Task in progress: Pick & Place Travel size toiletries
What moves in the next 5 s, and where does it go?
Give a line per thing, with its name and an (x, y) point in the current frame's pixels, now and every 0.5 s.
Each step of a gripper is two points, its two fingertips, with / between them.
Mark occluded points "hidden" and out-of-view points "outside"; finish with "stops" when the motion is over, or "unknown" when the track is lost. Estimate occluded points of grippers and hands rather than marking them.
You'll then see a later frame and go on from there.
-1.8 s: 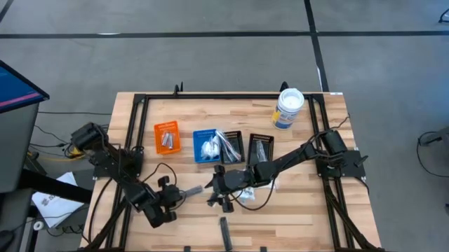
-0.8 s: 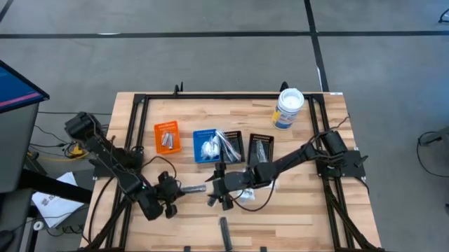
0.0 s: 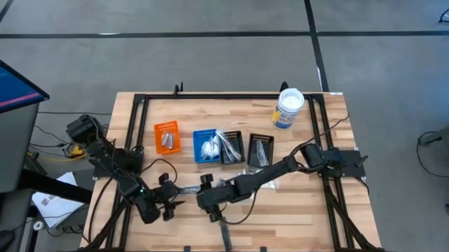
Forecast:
robot's right gripper: (199, 205)/(196, 194) (198, 194)/(197, 183) (201, 199)/(200, 187) (204, 191)/(204, 184) (204, 187)/(204, 187) (203, 189)/(203, 189) (200, 198)/(199, 190) (209, 196)/(208, 185) stops

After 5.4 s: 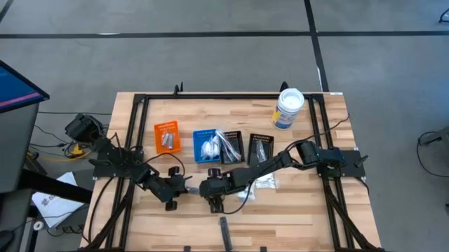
robot's left gripper: (186, 192)/(186, 192) (189, 191)/(189, 191) (189, 192)/(189, 192) (184, 198)/(184, 198) (183, 198)/(183, 198) (184, 199)/(184, 199) (185, 199)/(185, 199) (185, 198)/(185, 198) (185, 199)/(185, 199) (186, 199)/(186, 199) (188, 197)/(188, 205)
robot's right gripper: (207, 197)/(207, 188) (206, 196)/(205, 189) (215, 199)/(214, 190) (213, 197)/(213, 196) (214, 191)/(214, 191) (215, 192)/(215, 192) (214, 198)/(214, 198) (213, 195)/(213, 195) (219, 196)/(219, 196) stops

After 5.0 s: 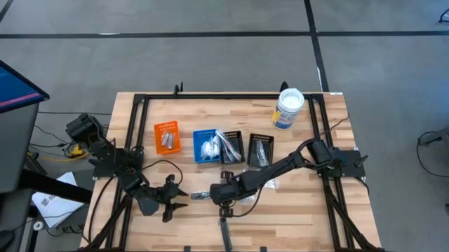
robot's left gripper: (188, 197)/(188, 205) (188, 196)/(188, 207) (189, 194)/(189, 205) (189, 192)/(189, 198) (189, 191)/(189, 197) (191, 191)/(191, 196) (194, 191)/(193, 197) (193, 192)/(193, 195) stops

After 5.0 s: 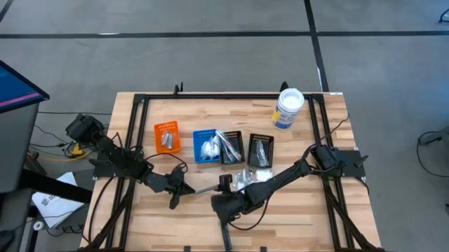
plastic-wrapped comb: (206, 190) (205, 193) (205, 193) (205, 193) (205, 193) (205, 193) (205, 192) (198, 184) (212, 164) (217, 166) (215, 172)
robot's left gripper: (195, 192)/(195, 192) (192, 195)/(192, 195) (192, 194)/(192, 194) (193, 194)/(193, 194) (193, 194)/(193, 194) (193, 195)/(193, 195) (195, 194)/(195, 194) (187, 181)/(184, 188) (187, 163)/(184, 176) (185, 167)/(178, 178) (191, 171)/(185, 178)
robot's right gripper: (215, 199)/(215, 190) (211, 203)/(210, 191) (210, 196)/(209, 185) (211, 196)/(210, 185) (212, 196)/(212, 185) (211, 196)/(211, 188) (213, 193)/(213, 192) (206, 187)/(206, 187) (213, 178)/(213, 178) (213, 169)/(213, 169) (211, 187)/(211, 186)

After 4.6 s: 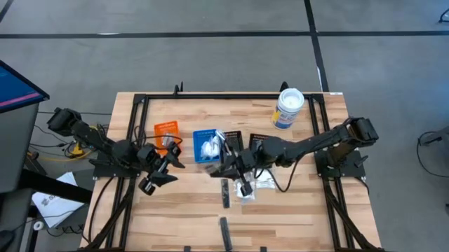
plastic-wrapped comb: (217, 167) (215, 173) (213, 179) (210, 185) (204, 171) (199, 160) (199, 158) (198, 156) (197, 153) (192, 155) (191, 158)
robot's left gripper: (185, 168)/(178, 178) (195, 170)/(190, 176) (207, 174)/(204, 177) (199, 178)/(196, 181) (196, 169)/(195, 174) (194, 164)/(193, 169) (195, 158)/(193, 171) (196, 149)/(195, 161) (196, 153)/(194, 163) (199, 154)/(198, 160) (198, 159)/(196, 164)
robot's right gripper: (211, 173)/(211, 173) (211, 185)/(211, 185) (217, 172)/(217, 172) (216, 172)/(216, 172) (205, 173)/(205, 172) (203, 171)/(203, 171) (204, 165)/(204, 165) (204, 166)/(204, 165) (204, 162)/(204, 162) (198, 163)/(198, 163) (199, 164)/(199, 164)

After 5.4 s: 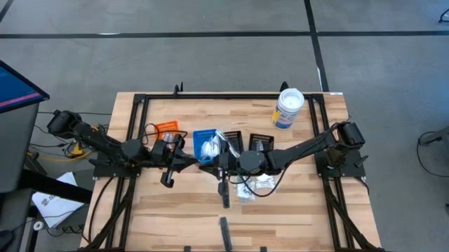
plastic-wrapped comb: (191, 159) (191, 167) (184, 164) (177, 161) (176, 164) (183, 176) (183, 178) (184, 175) (184, 175) (184, 176) (204, 162)
robot's left gripper: (198, 161)/(198, 161) (190, 163)/(190, 163) (171, 158)/(171, 158) (165, 151)/(165, 152) (165, 158)/(165, 158) (185, 172)/(185, 172) (186, 175)/(186, 175) (187, 171)/(187, 171) (189, 164)/(186, 175) (180, 176)/(166, 198) (183, 154)/(180, 176)
robot's right gripper: (199, 166)/(199, 165) (201, 172)/(202, 162) (204, 188)/(205, 170) (195, 174)/(196, 157) (178, 185)/(177, 169) (179, 197)/(178, 181) (182, 194)/(181, 178) (180, 181)/(180, 178) (181, 178)/(181, 178) (186, 179)/(186, 179) (203, 165)/(203, 165)

